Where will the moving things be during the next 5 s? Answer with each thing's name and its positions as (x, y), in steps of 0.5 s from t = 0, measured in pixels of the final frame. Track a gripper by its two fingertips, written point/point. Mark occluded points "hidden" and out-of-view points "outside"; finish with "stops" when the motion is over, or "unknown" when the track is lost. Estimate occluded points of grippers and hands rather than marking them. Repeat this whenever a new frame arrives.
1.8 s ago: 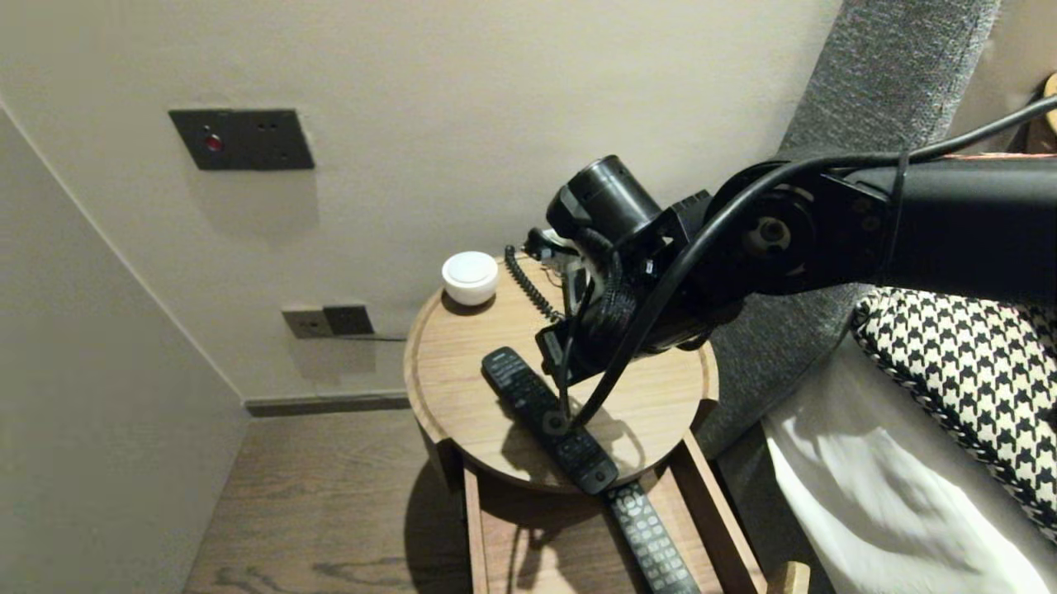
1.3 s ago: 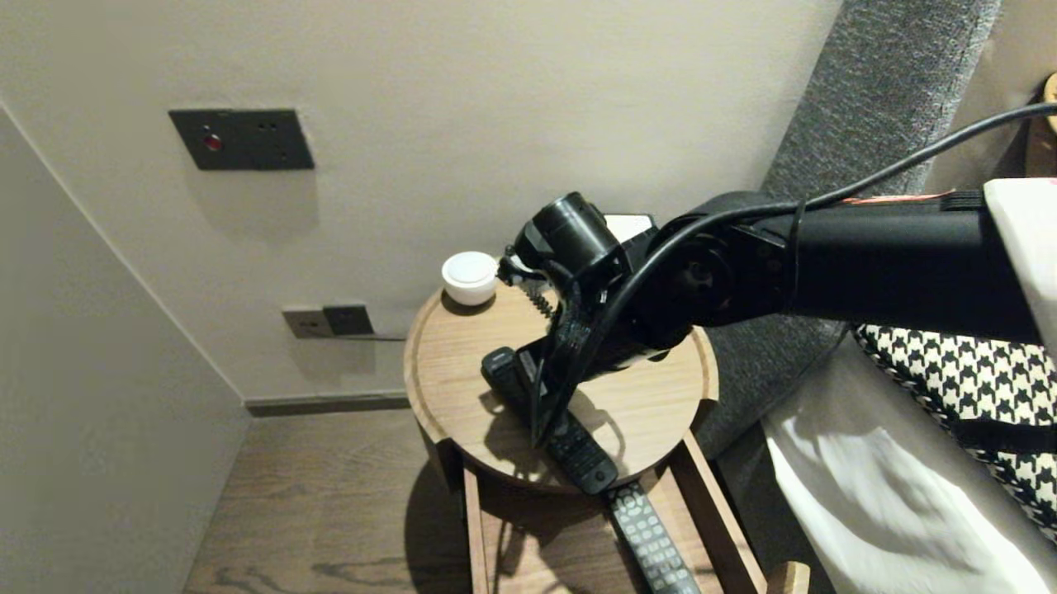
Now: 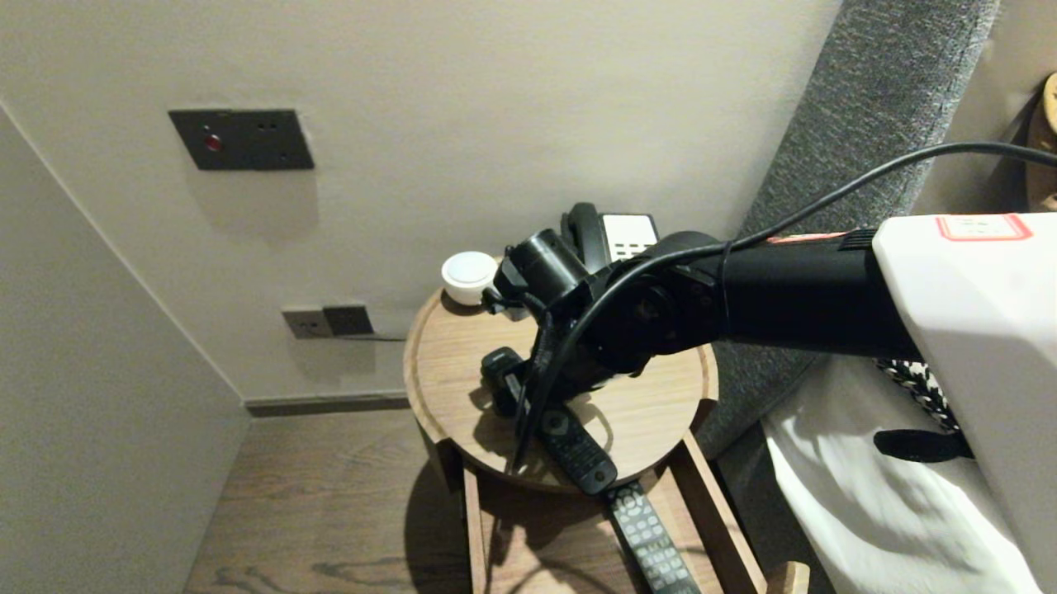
black remote control: (548, 419) (548, 419) (553, 418) (563, 405) (596, 394) (665, 406) (712, 437) (722, 497) (721, 569) (702, 590) (680, 591)
robot's right gripper: (499, 408)/(568, 367) (497, 414)/(566, 371) (511, 406)/(553, 380) (522, 389)/(555, 370) (537, 346)/(574, 329) (595, 332)/(637, 319) (656, 373)/(700, 359) (658, 440)/(700, 428) (667, 540)/(705, 522) (665, 586)/(700, 562) outside/(690, 582)

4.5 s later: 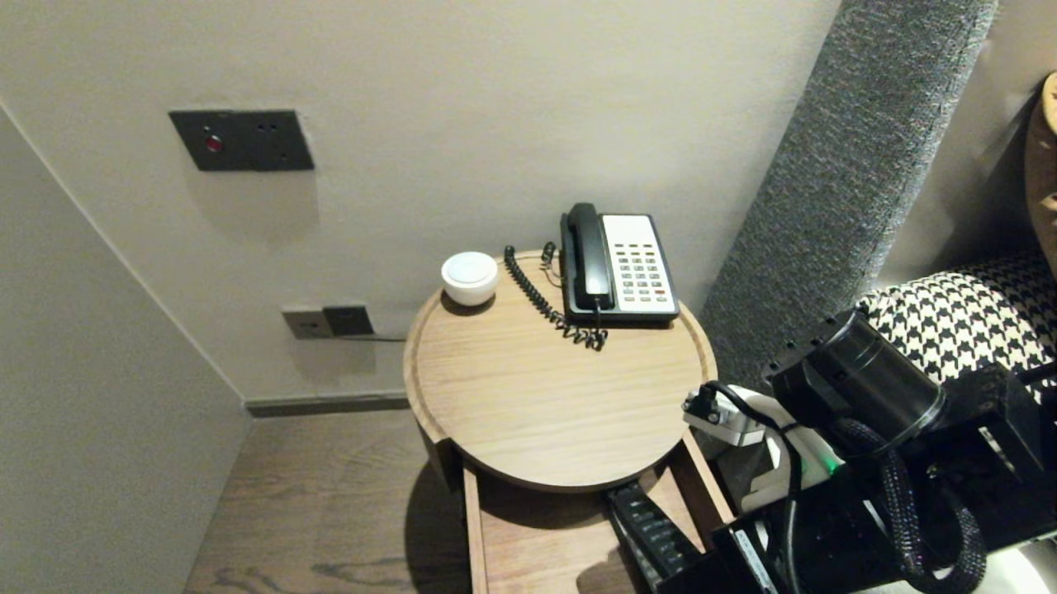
black remote control: (700, 591) (679, 591) (669, 591) (654, 591) (645, 589) (635, 586) (624, 579) (621, 576) (614, 574) (607, 572) (600, 569)
robot's right gripper: (665, 587)/(699, 563) outside/(690, 582) outside outside outside outside/(655, 582) (605, 591)/(638, 568) (595, 573)/(629, 553) (590, 564)/(623, 546) (580, 562)/(613, 540) (576, 568)/(609, 546)

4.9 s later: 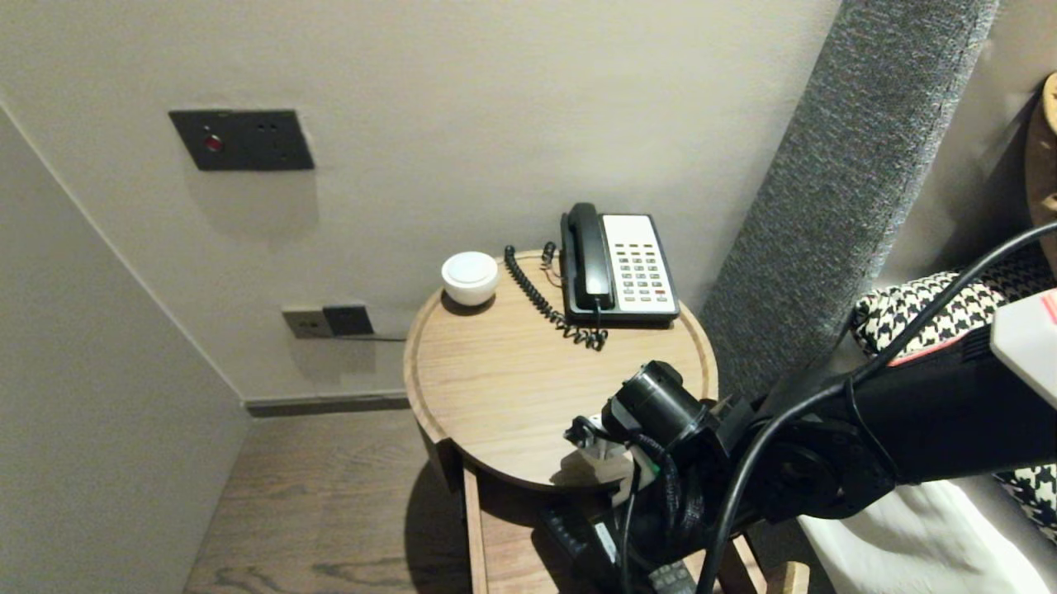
black remote control: (601, 571) (590, 559) (587, 555) (585, 554) (583, 553) (581, 554) (579, 556) (573, 556) stops
robot's right gripper: (577, 571)/(610, 548) (570, 556)/(602, 535) (561, 547)/(595, 526) (560, 539)/(597, 520) (552, 529)/(589, 512) (548, 522)/(584, 506) (547, 535)/(584, 516) (549, 542)/(585, 522) stops

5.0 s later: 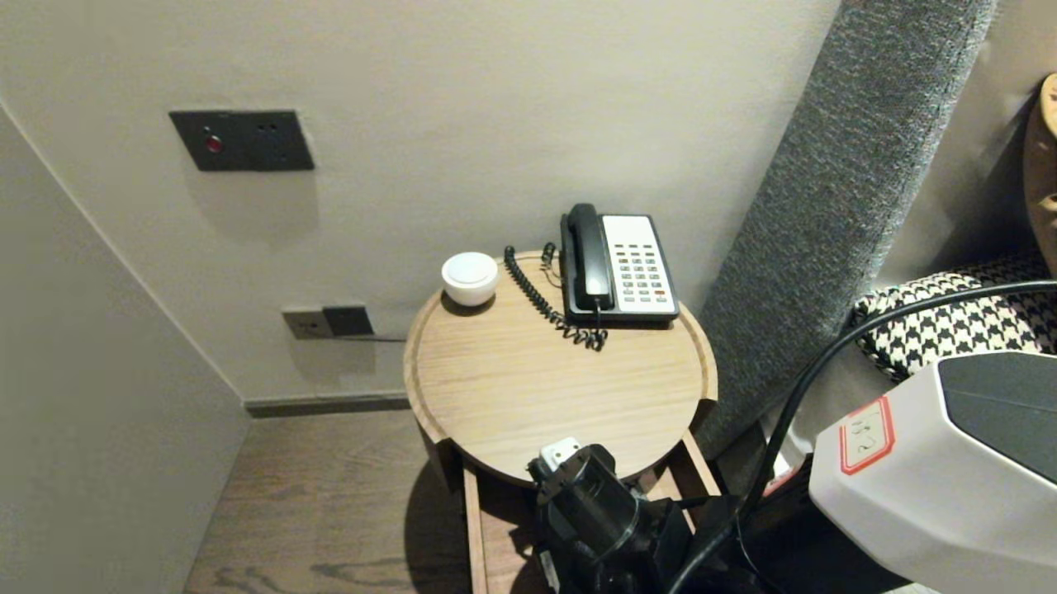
robot's right gripper: (548, 550)/(583, 530) (543, 553)/(587, 528) (532, 551)/(593, 518) (532, 548)/(604, 510) (558, 559)/(636, 518) (581, 560)/(664, 519) (615, 544)/(701, 507) (665, 510)/(755, 484) (764, 463)/(837, 457) outside outside

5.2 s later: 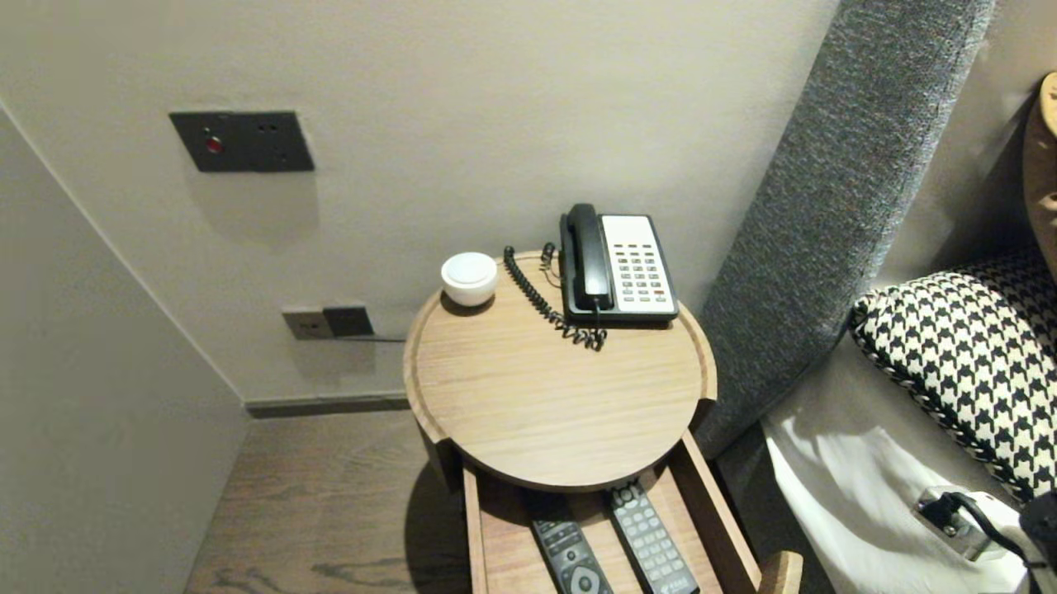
wooden nightstand drawer: (608, 553) (608, 553) (608, 553) (606, 550) (600, 535) (588, 506) (576, 477) (568, 455) stops
robot's right gripper: outside outside outside (798, 583)/(801, 582) (775, 555)/(778, 554) (746, 518)/(748, 517) (714, 484)/(716, 484) (693, 454)/(695, 454) (691, 451)/(694, 450) (708, 481)/(711, 480) (762, 489)/(765, 489)

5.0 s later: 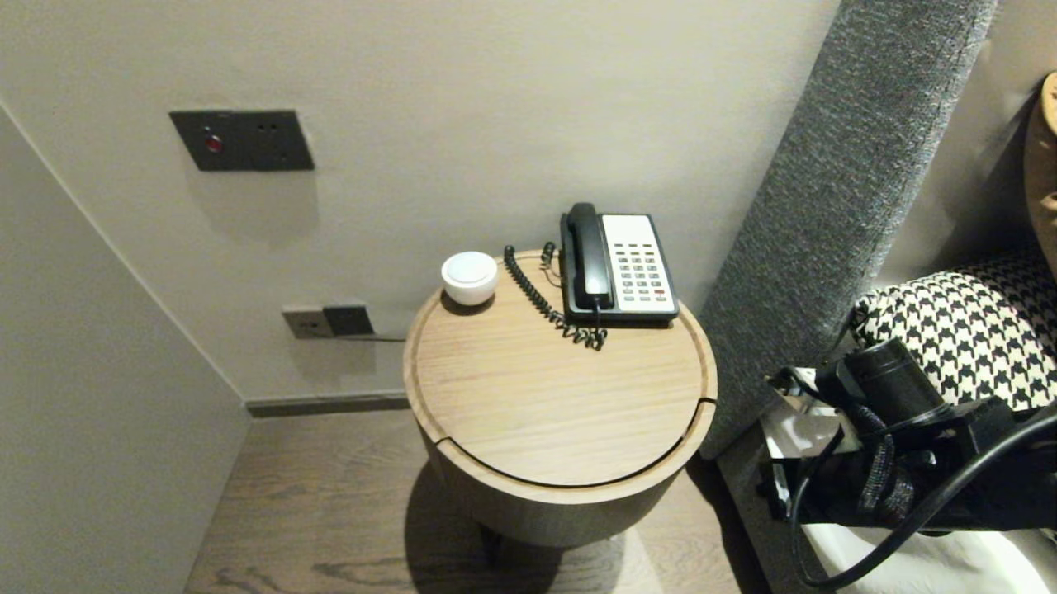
robot's right gripper: (762, 489)/(765, 489) (855, 477)/(858, 477) (928, 448)/(931, 448) outside outside outside outside outside outside outside outside

